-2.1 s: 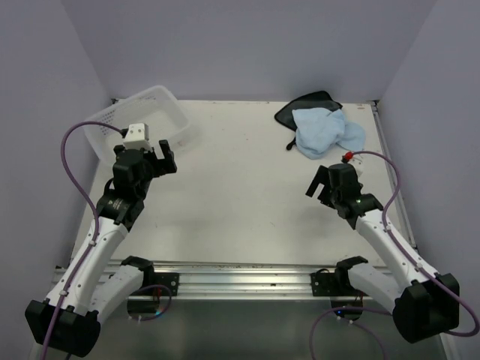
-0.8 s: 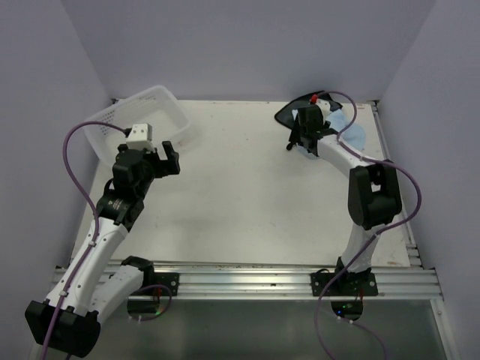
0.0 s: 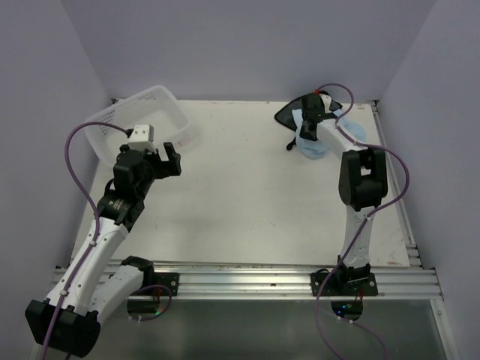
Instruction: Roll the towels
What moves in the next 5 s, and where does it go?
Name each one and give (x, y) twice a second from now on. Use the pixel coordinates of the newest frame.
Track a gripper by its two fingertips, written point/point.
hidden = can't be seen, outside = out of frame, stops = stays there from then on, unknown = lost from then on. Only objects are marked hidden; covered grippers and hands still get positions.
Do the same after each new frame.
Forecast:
light blue towel: (325, 132) (325, 132) (325, 133) (325, 133) (302, 156) (278, 178) (265, 193) (269, 193) stops
robot's left gripper: (151, 156)/(179, 155) (152, 156)/(179, 155) (153, 156)/(180, 155) (151, 156)/(179, 155) (150, 156)/(178, 155) (151, 156)/(179, 155) (154, 157)/(181, 156) (165, 158)/(191, 160) (198, 170)/(220, 174) (213, 191)/(231, 194) (226, 193)/(243, 197)
robot's right gripper: (310, 137)/(310, 137) (303, 133)/(316, 136) (307, 142)/(307, 142) (314, 110)/(314, 110) (290, 115)/(290, 115) (259, 149)/(259, 149) (289, 161)/(290, 161) (301, 164)/(322, 168) (309, 187)/(330, 193) (307, 199)/(326, 204) (306, 206)/(325, 211)

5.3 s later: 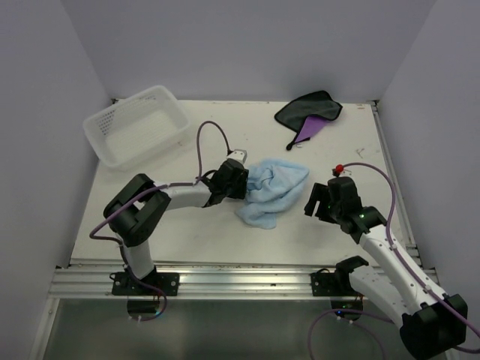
light blue towel: (271, 192) (269, 191) (262, 191) (255, 193) (247, 192) (243, 192) (241, 193) (239, 195) (240, 198) (240, 202) (240, 204)
robot's left gripper: (233, 188)/(245, 190) (238, 190)/(238, 190) (234, 186)/(234, 186) (232, 181)/(232, 181) (214, 165)/(214, 165) (200, 164)/(200, 164) (197, 164)/(197, 164) (186, 160)/(186, 160) (174, 165)/(174, 165) (181, 187)/(181, 187) (186, 193)/(186, 193)
robot's right gripper: (306, 208)/(325, 213) (306, 207)/(324, 212) (287, 220)/(299, 222) (268, 226)/(280, 226) (257, 222)/(268, 221) (247, 206)/(260, 208) (239, 211)/(253, 214) (254, 210)/(254, 210) (294, 183)/(294, 183) (285, 180)/(298, 183) (257, 178)/(267, 178)

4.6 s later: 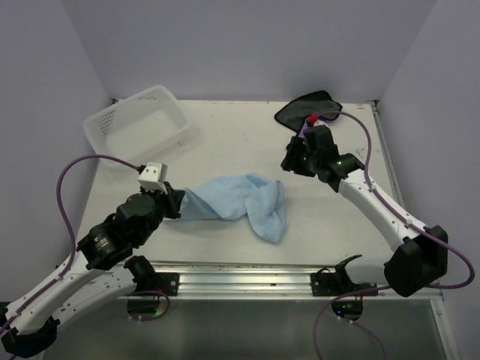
light blue towel: (241, 203) (240, 204) (239, 205) (239, 205) (239, 205) (238, 205) (236, 204) (235, 200) (248, 188) (256, 156) (255, 158)
robot's left gripper: (184, 190)/(184, 190) (186, 194)/(186, 194) (186, 194)/(186, 194) (186, 194)/(186, 194) (185, 195)/(185, 195) (185, 196)/(185, 196) (182, 196)/(182, 196) (193, 191)/(193, 191) (178, 156)/(178, 156) (148, 116)/(148, 116) (128, 119)/(128, 119)
robot's right gripper: (282, 165)/(294, 168) (251, 186)/(261, 185) (237, 203)/(249, 201) (235, 199)/(247, 199) (241, 201)/(250, 200) (245, 200)/(249, 200) (250, 195)/(250, 195) (291, 173)/(291, 173) (341, 160)/(341, 160) (368, 126)/(368, 126) (374, 129)/(374, 129)

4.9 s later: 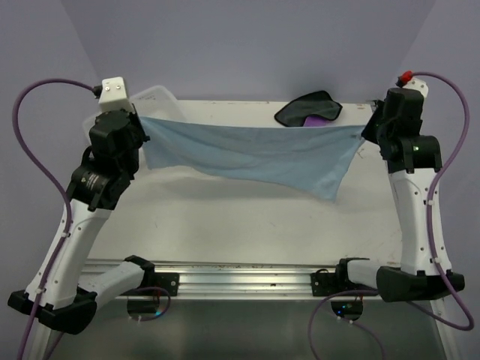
light blue towel: (255, 154) (256, 185) (255, 184) (254, 182) (253, 189) (253, 195) stops
robot's left gripper: (132, 117)/(132, 117) (123, 147)/(123, 147) (154, 155)/(154, 155) (159, 139)/(159, 139) (161, 161)/(161, 161) (161, 171)/(161, 171) (160, 174)/(160, 174) (159, 178)/(159, 178) (159, 186)/(159, 186) (161, 192)/(161, 191) (158, 191)/(162, 189)
robot's right gripper: (373, 127)/(373, 127) (378, 135)/(378, 135) (359, 150)/(359, 150) (354, 137)/(354, 137) (348, 161)/(349, 161) (347, 173)/(348, 173) (351, 177)/(352, 178) (352, 186)/(353, 186) (349, 193)/(350, 193) (345, 196)/(348, 198) (343, 197)/(351, 200)

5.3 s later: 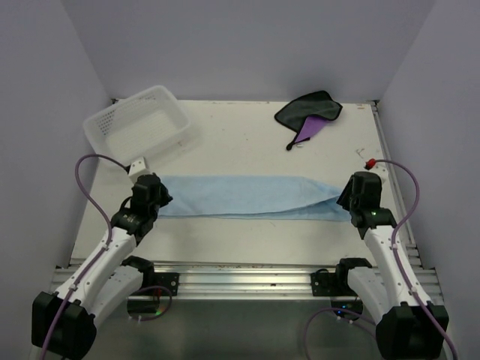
robot's left gripper: (161, 191)/(165, 189) (167, 186)/(175, 183) (182, 188)/(192, 185) (190, 193)/(192, 193) (191, 196)/(193, 195) stops
robot's right gripper: (344, 196)/(354, 201) (348, 192)/(359, 198) (341, 195)/(351, 200) (341, 192)/(349, 197) (344, 188)/(346, 189) (344, 175)/(348, 177) (346, 176)/(353, 180) (343, 184)/(350, 188) (345, 185)/(347, 186) (349, 174)/(350, 174) (345, 172)/(353, 176)

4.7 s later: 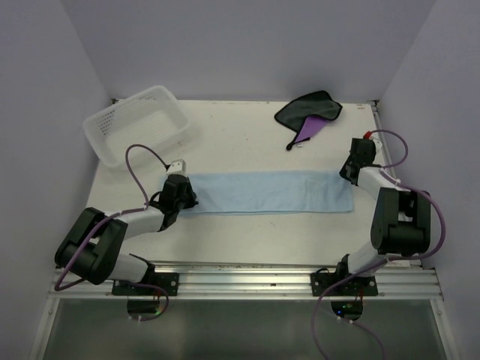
light blue towel: (256, 193) (256, 193) (256, 193) (256, 193) (256, 193) (256, 193) (256, 193) (255, 192) (257, 192) (264, 194) (272, 196)
robot's left gripper: (194, 195)/(195, 194) (190, 195)/(192, 195) (178, 173)/(196, 169) (158, 150)/(187, 147) (153, 166)/(181, 164) (151, 164)/(180, 161) (151, 165)/(180, 162) (151, 165)/(180, 162) (152, 165)/(181, 163) (156, 166)/(184, 164) (159, 167)/(187, 166)
robot's right gripper: (348, 174)/(349, 175) (346, 165)/(356, 170) (343, 177)/(356, 184) (347, 192)/(359, 202) (347, 201)/(359, 211) (343, 206)/(353, 215) (344, 202)/(352, 209) (345, 200)/(350, 205) (347, 201)/(348, 202) (355, 203)/(356, 204) (372, 195)/(373, 196)

